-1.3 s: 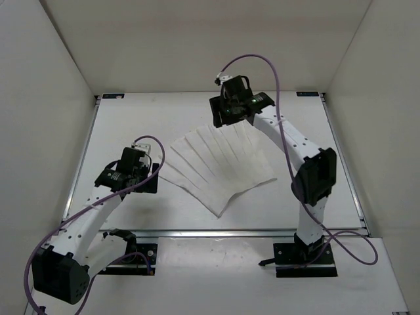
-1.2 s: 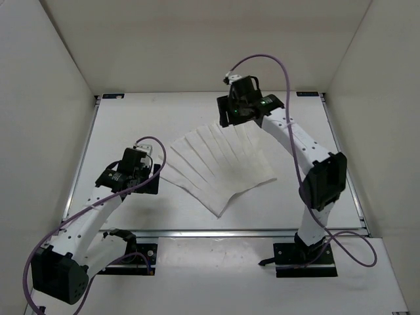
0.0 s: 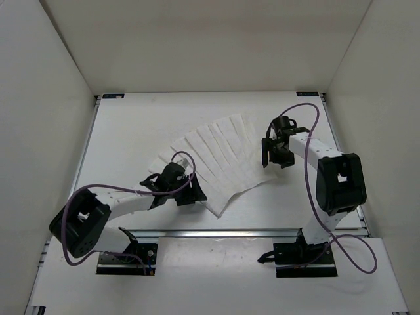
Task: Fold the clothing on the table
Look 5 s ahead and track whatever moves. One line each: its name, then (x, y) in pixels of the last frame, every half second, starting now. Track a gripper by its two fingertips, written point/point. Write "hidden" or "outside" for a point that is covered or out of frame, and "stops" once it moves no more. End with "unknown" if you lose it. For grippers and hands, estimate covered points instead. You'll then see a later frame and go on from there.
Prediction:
white pleated skirt: (217, 162) (213, 160) (211, 157) (211, 157) (210, 157) (207, 146) (204, 154) (207, 168) (211, 167) (213, 162) (210, 142)
left gripper: (194, 203)/(207, 199) (186, 184)/(185, 172) (178, 169)/(165, 149) (183, 187)/(168, 165) (182, 194)/(176, 185) (177, 183)/(176, 180) (174, 191)/(173, 189) (173, 200)/(172, 197) (175, 185)/(174, 183) (177, 170)/(176, 168) (175, 156)/(175, 154)
right gripper: (264, 167)/(263, 140) (254, 178)/(253, 149) (245, 188)/(246, 158) (247, 193)/(250, 164) (248, 192)/(250, 180) (246, 176)/(247, 173) (244, 182)/(244, 179) (248, 203)/(248, 200) (252, 190)/(252, 187) (254, 175)/(255, 172) (251, 154)/(251, 151)

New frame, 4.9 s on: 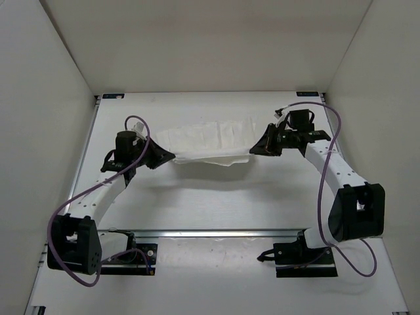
white pleated skirt: (209, 142) (212, 171) (207, 174) (203, 172) (200, 171) (200, 169) (211, 166) (222, 158) (209, 160) (203, 162) (202, 162)
left gripper: (175, 157)/(175, 155) (174, 187)/(174, 184) (167, 175)/(171, 169) (164, 175)/(161, 163) (164, 183)/(150, 165) (164, 184)/(145, 164) (177, 184)/(167, 173) (193, 182)/(192, 180) (193, 180)/(192, 177) (189, 178)/(179, 163) (181, 172)/(159, 153)
right gripper: (249, 153)/(250, 150) (255, 191)/(255, 188) (251, 165)/(247, 160) (246, 164)/(242, 160) (240, 177)/(239, 174) (241, 182)/(241, 179) (251, 176)/(252, 173) (254, 148)/(254, 146) (211, 163)/(210, 161) (194, 172)/(187, 171) (198, 156)/(194, 154)

